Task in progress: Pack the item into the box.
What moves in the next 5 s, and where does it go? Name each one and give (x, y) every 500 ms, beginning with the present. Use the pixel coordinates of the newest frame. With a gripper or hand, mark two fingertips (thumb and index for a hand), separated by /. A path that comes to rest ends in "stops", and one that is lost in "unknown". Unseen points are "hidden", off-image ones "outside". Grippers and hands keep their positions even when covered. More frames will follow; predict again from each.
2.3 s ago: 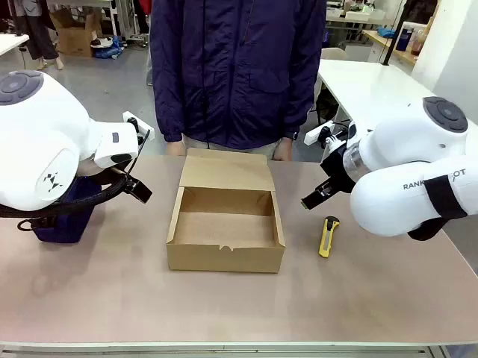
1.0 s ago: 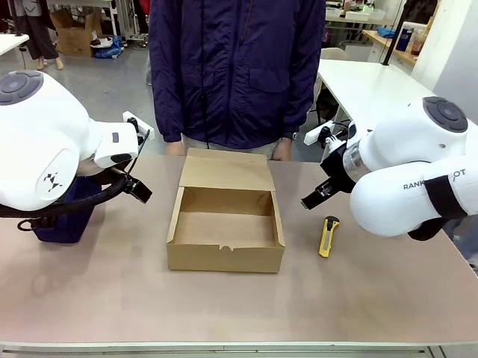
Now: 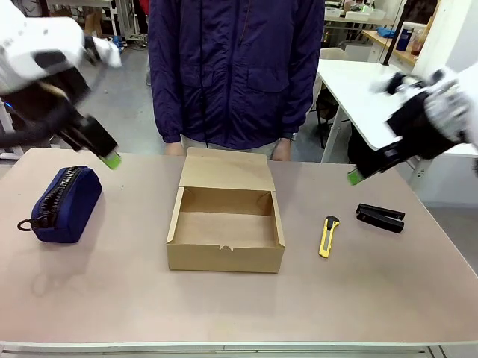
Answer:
hand on the left: (183, 160)/(177, 170) (183, 160)/(177, 170) (167, 155)/(156, 167) (151, 151)/(134, 164) (135, 146)/(113, 161) (119, 142)/(91, 157) (119, 142)/(91, 157) (119, 141)/(90, 156) (120, 141)/(91, 156) stops
robot's left gripper: (111, 160)/(80, 144) (8, 117)/outside outside outside outside (0, 143)/outside outside (6, 129)/outside (29, 149)/outside (63, 176)/(28, 172) (80, 200)/(47, 196)
robot's right gripper: (383, 169)/(357, 178) outside outside outside outside stops

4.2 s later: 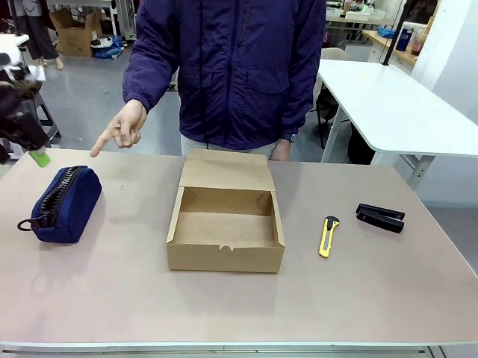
navy blue zipper pouch: (66, 204) (66, 204) (66, 204) (67, 205) (68, 205) (65, 199) (82, 164) (142, 143) (208, 176) (226, 197) (222, 219)
hand on the left: (121, 141)/(92, 156) (122, 141)/(93, 155) (123, 141)/(95, 155) (124, 141)/(96, 155) (125, 142)/(97, 156) (133, 139)/(111, 153) (160, 145)/(151, 157) (187, 158)/(181, 169) (177, 162)/(172, 172) (175, 164)/(170, 174) outside
hand on the right: (272, 163)/(278, 173) (272, 163)/(278, 173) (273, 163)/(279, 173) (273, 163)/(279, 173) (273, 163)/(279, 173) (279, 164)/(285, 174) (285, 164)/(290, 175) (282, 164)/(288, 175) (274, 164)/(280, 175) (272, 164)/(278, 175) (277, 165)/(282, 175)
robot's left gripper: (40, 162)/(4, 159) (70, 186)/(37, 183) (83, 204)/(50, 200) (71, 204)/(63, 203) (72, 203)/(64, 202) (67, 204)/(65, 203) (72, 161)/(70, 159) (153, 141)/(152, 140) (218, 180)/(218, 178) (228, 197)/(228, 195) (218, 219)/(218, 216)

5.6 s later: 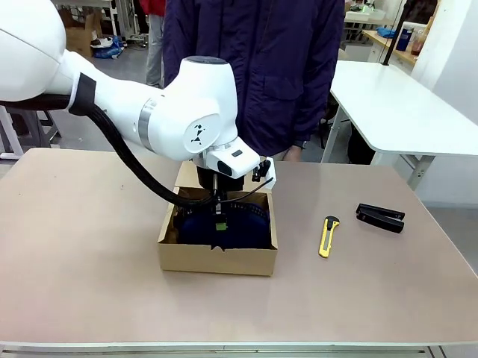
robot's left gripper: (221, 233)/(222, 215) (222, 229)/(223, 211) (224, 226)/(224, 199) (213, 196)/(208, 176) (73, 84)/(67, 101) outside outside outside stops

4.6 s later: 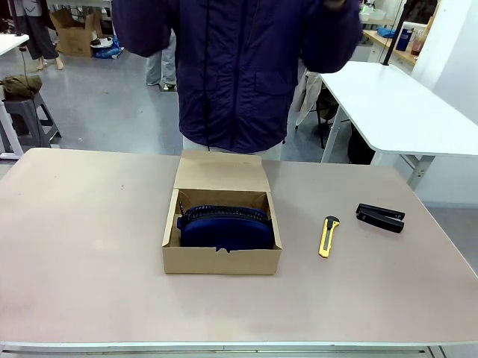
hand on the left: outside outside (210, 180)/(196, 197) (206, 169)/(195, 182) (202, 158)/(194, 167) (196, 151)/(189, 158) (182, 160)/(177, 171) (184, 161)/(178, 172) stops
hand on the right: outside outside (227, 177)/(243, 198) (237, 166)/(250, 182) (247, 154)/(257, 165) (257, 149)/(265, 156) (269, 162)/(276, 173) (274, 163)/(280, 174) (276, 162)/(282, 173) stops
robot's left gripper: outside outside outside (36, 75)/(42, 111) (109, 89)/(105, 120) (132, 125)/(123, 152) (161, 139)/(152, 164) (168, 139)/(160, 163) (167, 138)/(160, 163) (178, 142)/(171, 167) (186, 153)/(180, 177)
robot's right gripper: outside outside outside outside (403, 187)/(402, 160) (342, 197)/(337, 175) (312, 188)/(309, 163) (285, 191)/(280, 167) (286, 191)/(281, 167) (279, 190)/(275, 167) (266, 188)/(262, 164)

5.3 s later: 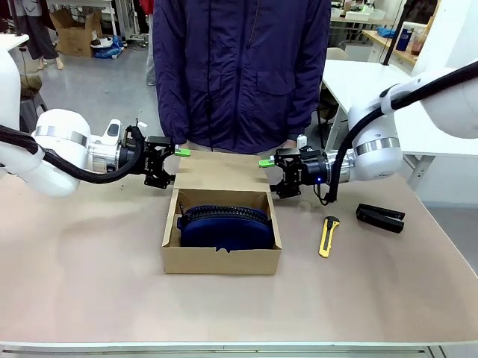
cardboard box with hinged lid: (222, 214) (222, 214) (222, 214) (222, 213) (222, 201) (223, 195) (223, 194) (223, 194) (223, 194) (224, 202) (224, 209)
robot's left gripper: (188, 156)/(183, 179) (190, 167)/(186, 182) (189, 169)/(187, 180) (190, 169)/(188, 179) (191, 153)/(189, 161) (190, 159)/(187, 162) (191, 157)/(188, 158) (190, 161)/(187, 161) (186, 153)/(184, 153) (181, 156)/(181, 151) (178, 158)/(178, 149)
robot's right gripper: (261, 189)/(259, 165) (257, 182)/(255, 170) (256, 183)/(254, 172) (256, 182)/(255, 171) (258, 169)/(257, 160) (259, 164)/(258, 160) (256, 168)/(255, 166) (256, 168)/(256, 166) (256, 168)/(256, 168) (261, 160)/(261, 164) (261, 163)/(261, 174)

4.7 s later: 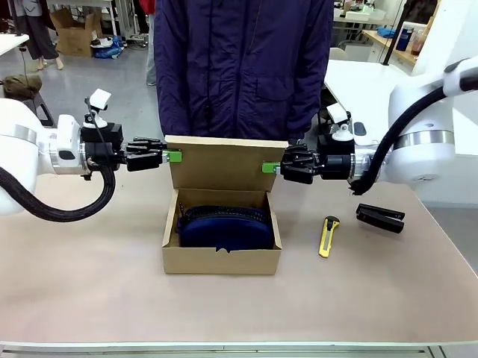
cardboard box with hinged lid: (224, 206) (224, 212) (225, 217) (225, 223) (223, 230) (221, 237) stops
robot's left gripper: (181, 156)/(180, 150) (178, 167)/(178, 156) (178, 181)/(178, 168) (177, 181)/(179, 167) (173, 186)/(177, 164) (143, 211)/(156, 177) (101, 186)/(110, 152) (147, 158)/(146, 129) (192, 207)/(191, 179) (192, 230)/(192, 202) (190, 237)/(193, 208)
robot's right gripper: (262, 159)/(262, 166) (262, 164)/(261, 176) (269, 151)/(268, 166) (269, 162)/(268, 177) (271, 171)/(272, 202) (284, 185)/(286, 216) (315, 161)/(313, 187) (285, 154)/(282, 179) (252, 191)/(254, 218) (249, 209)/(252, 235) (248, 211)/(251, 236)

